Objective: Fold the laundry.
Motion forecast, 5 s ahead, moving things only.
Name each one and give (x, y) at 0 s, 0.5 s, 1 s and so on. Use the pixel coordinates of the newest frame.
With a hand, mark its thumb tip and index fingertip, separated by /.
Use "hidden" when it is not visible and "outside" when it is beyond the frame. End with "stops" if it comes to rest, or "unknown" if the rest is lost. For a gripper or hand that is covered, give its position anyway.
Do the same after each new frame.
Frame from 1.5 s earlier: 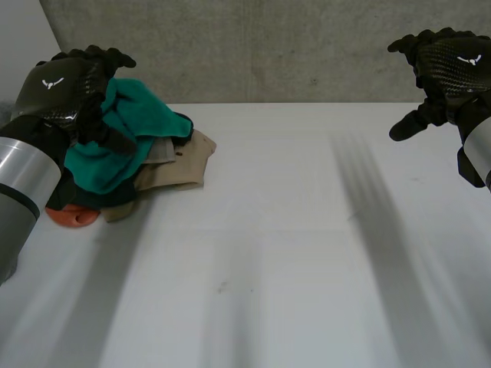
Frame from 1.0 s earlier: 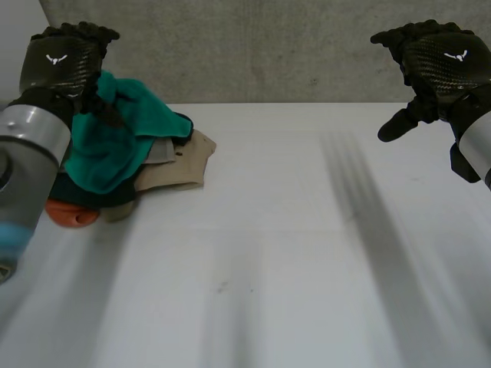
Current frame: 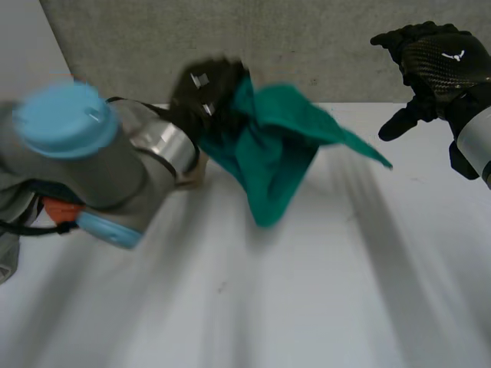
green towel: (280, 146) (274, 169) (267, 192) (265, 201) (265, 201) (266, 199) (279, 178) (302, 161) (297, 197) (300, 201) (304, 199)
gray towel: (65, 153) (65, 153) (65, 153) (56, 149) (39, 143) (48, 147) stops
tan garment: (165, 169) (165, 169) (165, 169) (158, 164) (133, 159) (140, 161) stops
dark green garment: (114, 155) (114, 155) (114, 155) (101, 150) (74, 144) (79, 146) (79, 146) hidden (79, 146) stops
orange cloth: (77, 207) (77, 207) (77, 207) (70, 205) (56, 202) (57, 202) hidden (57, 202) (57, 202) hidden (57, 202)
left robot hand: (245, 121)/(247, 81) (212, 150)/(221, 105) (178, 178)/(195, 130) (154, 173)/(161, 137) (133, 175)/(137, 133) (207, 213)/(220, 160) (229, 186)/(241, 149) (185, 142)/(196, 102) (200, 183)/(216, 137) (229, 222)/(247, 186) (243, 220)/(260, 191)
right robot hand: (381, 137)/(372, 41) (356, 184)/(341, 102) (331, 231)/(310, 163) (322, 249)/(298, 187) (324, 240)/(302, 179) (325, 232)/(304, 180) (356, 186)/(338, 158) (410, 134)/(393, 114) (369, 173)/(356, 152) (367, 182)/(352, 158) (373, 181)/(358, 158)

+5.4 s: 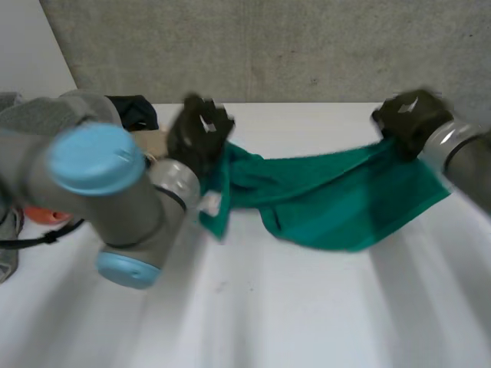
green towel: (322, 193) (313, 202) (303, 211) (299, 215) (307, 193) (315, 163) (306, 167) (297, 172) (294, 186) (299, 215) (299, 207)
left robot hand: (216, 163)/(231, 129) (212, 189)/(231, 152) (207, 216)/(231, 176) (214, 226)/(233, 197) (191, 183)/(197, 160) (144, 124)/(144, 96) (148, 141)/(149, 117) (151, 158)/(155, 137) (147, 192)/(155, 170) (132, 251)/(145, 222) (150, 203)/(156, 181)
right robot hand: (400, 155)/(383, 135) (400, 168)/(383, 149) (399, 182)/(384, 163) (399, 190)/(383, 172) (436, 167)/(422, 144) (480, 139)/(472, 109) (452, 169)/(445, 141) (424, 199)/(418, 174) (429, 228)/(419, 208) (482, 257)/(463, 244) (429, 188)/(410, 168)

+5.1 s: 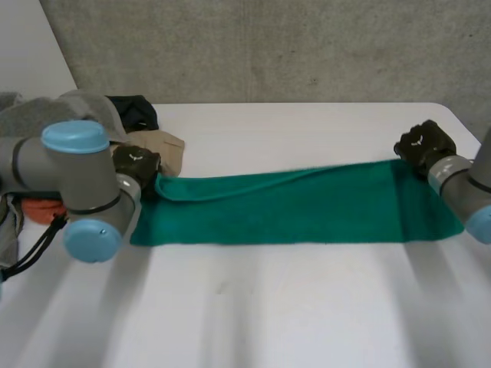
green towel: (299, 205) (292, 201) (292, 201) (353, 214) (311, 213) (294, 213) (294, 213) (311, 217) (296, 219) (283, 221) (281, 219)
left robot hand: (153, 193)/(158, 173) (157, 180)/(163, 123) (163, 202)/(170, 142) (156, 199)/(165, 134) (160, 201)/(170, 134) (194, 202)/(209, 131) (196, 205)/(213, 134) (212, 203)/(226, 130) (243, 200)/(256, 127) (269, 198)/(284, 126) (276, 203)/(302, 132)
right robot hand: (418, 175)/(399, 153) (423, 163)/(394, 108) (440, 225)/(423, 207) outside (308, 211)/(264, 161) (377, 242)/(352, 193) (373, 228)/(354, 192) (397, 225)/(381, 201) (354, 215)/(335, 167) (319, 208)/(298, 143) (316, 219)/(298, 162)

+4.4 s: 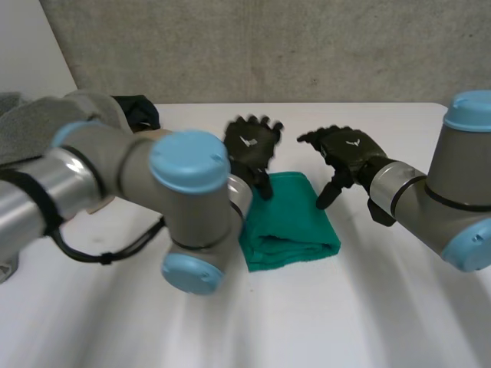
green towel: (284, 221) (282, 220) (280, 218) (278, 217) (284, 209) (298, 202) (431, 155) (447, 161) (456, 165) stops
gray towel: (48, 147) (48, 147) (48, 147) (48, 147) (48, 147) (48, 147) (48, 147) (48, 147) (48, 147) (49, 147) (95, 154)
left robot hand: (268, 197)/(280, 125) (275, 202)/(298, 131) (282, 207)/(316, 137) (288, 212)/(335, 143) (288, 211)/(335, 140) (286, 211)/(333, 142) (289, 191)/(340, 112) (294, 193)/(345, 113) (298, 182)/(352, 94) (151, 154)/(171, 96) (133, 128)/(136, 93)
right robot hand: (320, 206)/(298, 140) (316, 217)/(298, 158) (313, 228)/(297, 177) (309, 238)/(297, 195) (327, 219)/(314, 182) (344, 190)/(330, 164) (476, 149)/(471, 127) outside (473, 99)/(479, 21) (409, 177)/(390, 120) (381, 213)/(350, 158)

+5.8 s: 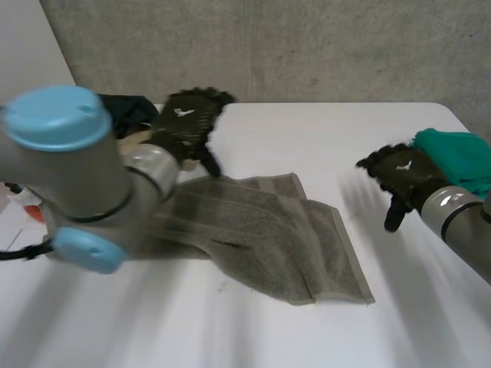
gray towel: (215, 230) (211, 228) (239, 231) (267, 233) (272, 234) (267, 216) (269, 204) (276, 201) (271, 183) (272, 157) (319, 168)
left robot hand: (217, 175)/(232, 98) (79, 218)/(100, 163) (154, 207)/(175, 150) (230, 195)/(250, 137) (181, 225)/(207, 172) (186, 208)/(206, 170) (197, 175)/(210, 150) (190, 164)/(200, 128) (184, 169)/(194, 114) (206, 191)/(213, 143) (177, 135)/(185, 115)
right robot hand: (390, 228)/(357, 164) (326, 284)/(282, 222) (347, 266)/(310, 201) (367, 247)/(337, 181) (365, 297)/(327, 243) (360, 266)/(335, 231) (369, 209)/(354, 189) (368, 176)/(356, 155) (352, 153)/(340, 126) (354, 94)/(339, 65) (425, 99)/(414, 74)

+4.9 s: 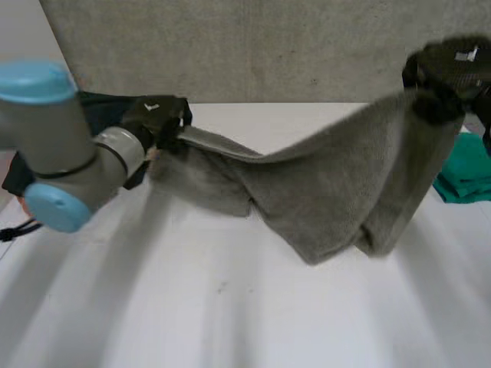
gray towel: (322, 178) (307, 130) (292, 132) (276, 177) (284, 206) (297, 242) (290, 224) (290, 224) (315, 227) (321, 230) (280, 230)
left robot hand: (178, 148)/(186, 129) (175, 84)/(178, 61) (163, 140)/(173, 115) (154, 224)/(165, 202) (130, 250)/(145, 224) (130, 262)/(150, 228) (159, 188)/(177, 146) (159, 206)/(185, 142) (161, 215)/(188, 150) (155, 217)/(182, 149) (155, 221)/(183, 152)
right robot hand: (420, 111)/(408, 86) (445, 50)/(437, 27) (420, 120)/(410, 96) (415, 195)/(403, 176) (446, 222)/(430, 204) (467, 240)/(443, 213) (418, 192)/(390, 142) (443, 261)/(414, 219) (464, 223)/(453, 200) (381, 216)/(369, 192) (215, 265)/(192, 244)

